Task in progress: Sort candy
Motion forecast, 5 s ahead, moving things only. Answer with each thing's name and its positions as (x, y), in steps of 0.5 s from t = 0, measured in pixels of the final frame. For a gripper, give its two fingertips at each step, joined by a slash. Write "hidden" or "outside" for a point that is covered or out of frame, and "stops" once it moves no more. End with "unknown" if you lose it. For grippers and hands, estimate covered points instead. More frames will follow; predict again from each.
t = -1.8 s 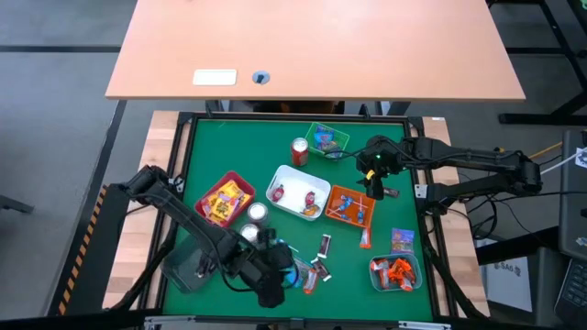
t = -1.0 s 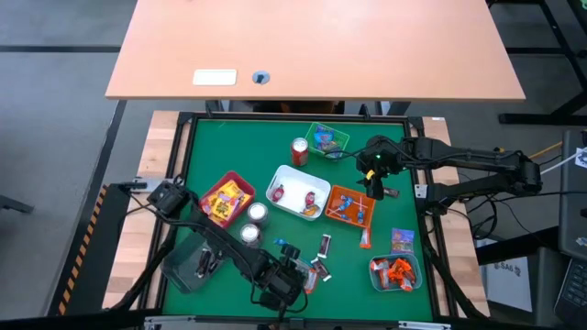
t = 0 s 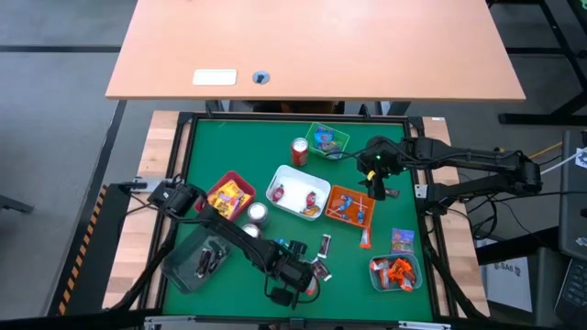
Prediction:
blue candy packet: hidden hidden (338, 200) (334, 177) (330, 154) (329, 141) stops
robot's left gripper: (299, 276)/(299, 277) (307, 263)/(307, 263) (338, 210)/(338, 210) (339, 149)/(339, 149) (330, 132)/(330, 132) (329, 129)/(330, 134) (333, 134)/(335, 140) (335, 138)/(336, 144) stops
robot's right gripper: (358, 184)/(359, 170) (365, 185)/(366, 172) (371, 183)/(373, 170) (372, 184)/(374, 170) (372, 184)/(374, 170) (378, 177)/(382, 165) (381, 187)/(385, 175) (382, 192)/(385, 180) stops

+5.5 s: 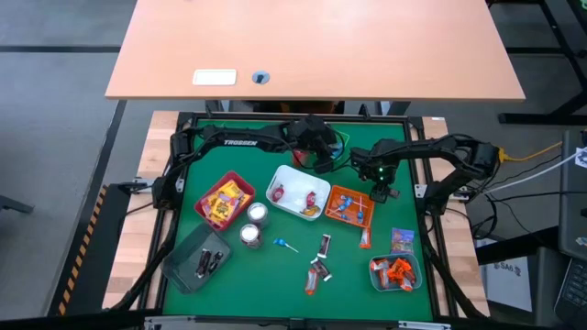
brown chocolate bar: (389, 192) (391, 192) (382, 182) hidden hidden hidden hidden hidden hidden hidden hidden
robot's left gripper: (337, 143)/(339, 150) (338, 139)/(340, 146) (327, 143)/(328, 150) (323, 154)/(324, 161) (309, 143)/(313, 150) (308, 135)/(313, 140) (307, 131)/(312, 136) (309, 134)/(309, 135) (303, 147)/(303, 147) (249, 204)/(250, 205) (220, 246)/(220, 247)
robot's right gripper: (383, 193)/(386, 185) (385, 192)/(387, 187) (376, 183)/(377, 178) (341, 152)/(343, 148) (317, 135)/(319, 131) (312, 129)/(313, 125) (307, 134)/(308, 129) (307, 134)/(308, 129) (309, 144)/(310, 132) (321, 158)/(322, 146) (323, 179)/(323, 167)

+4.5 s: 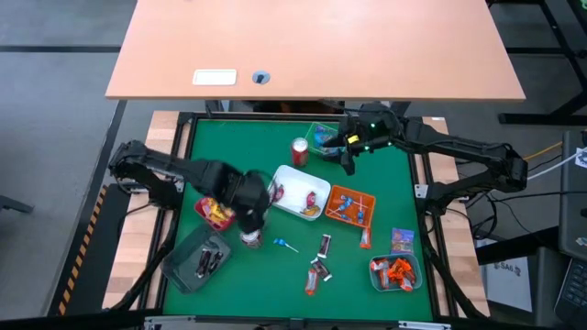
robot's left gripper: (249, 204)/(250, 205) (220, 246)/(220, 247) (204, 259)/(206, 261) (204, 259)/(209, 266) (211, 255)/(216, 262) (214, 253)/(220, 260) (214, 253)/(220, 260) (215, 253)/(220, 260) (218, 253)/(223, 260) (218, 253)/(224, 260) (224, 254)/(229, 262)
robot's right gripper: (321, 158)/(322, 146) (323, 179)/(323, 167) (316, 218)/(315, 203) (305, 243)/(304, 227) (299, 247)/(299, 232) (291, 250)/(291, 235) (284, 252)/(284, 236) (290, 256)/(292, 241) (292, 252)/(293, 241) (292, 248)/(293, 247) (296, 246)/(296, 246)

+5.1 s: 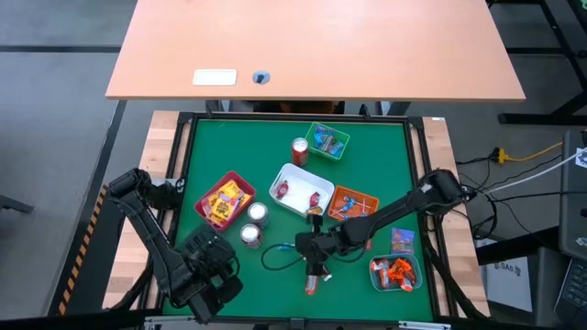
blue lollipop: (290, 247) (324, 225) (349, 212) stops
robot's left gripper: (226, 254)/(231, 261) (247, 259)/(251, 267) (285, 258)/(288, 267) (299, 248)/(301, 258) stops
robot's right gripper: (298, 245)/(298, 245) (332, 226)/(332, 226) (361, 212)/(361, 212) (366, 212)/(366, 210) (374, 218)/(372, 207) (390, 222)/(384, 211) (382, 241)/(371, 235) (376, 242)/(365, 239) (373, 241)/(362, 238) (372, 239)/(366, 237) (370, 236)/(366, 235)

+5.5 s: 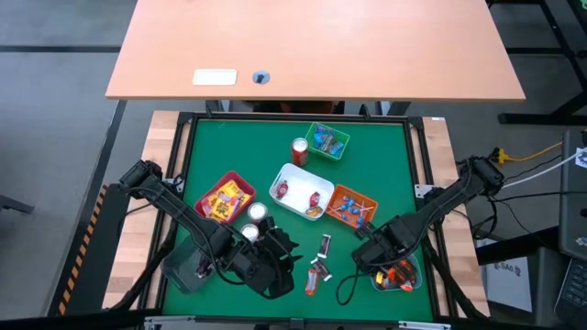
purple candy packet: hidden hidden hidden hidden (403, 241) (403, 241) (403, 241) (399, 237) (383, 219) (367, 202) (351, 181)
robot's right gripper: (380, 259)/(377, 257) (389, 272)/(387, 268) (395, 265)/(390, 254) (409, 237)/(405, 227) (403, 240)/(400, 230) (401, 241)/(400, 232) (402, 237)/(402, 236) (404, 235)/(404, 234) (398, 229)/(397, 229) (370, 201)/(370, 201) (351, 172)/(351, 171)

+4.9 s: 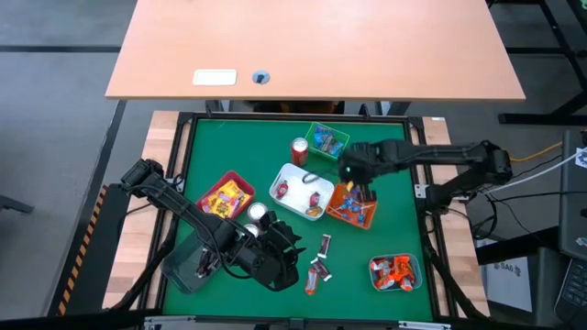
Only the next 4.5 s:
purple candy packet: (354, 188) (339, 154) (334, 140) (333, 138) (334, 139) (336, 139) (338, 138) stops
robot's left gripper: (302, 239)/(305, 248) (302, 239)/(305, 248) (302, 238)/(305, 247) (302, 237)/(305, 246) (302, 237)/(305, 246) (302, 237)/(305, 246) (316, 260)/(317, 270) (314, 278)/(314, 288) (313, 280)/(315, 288) (309, 279)/(316, 289)
robot's right gripper: (354, 178)/(354, 177) (346, 149)/(346, 149) (337, 131)/(337, 131) (338, 128)/(338, 128) (336, 129)/(337, 125) (335, 131)/(338, 123) (340, 135)/(343, 128) (346, 133)/(348, 125) (348, 149)/(349, 141) (360, 166)/(359, 157)

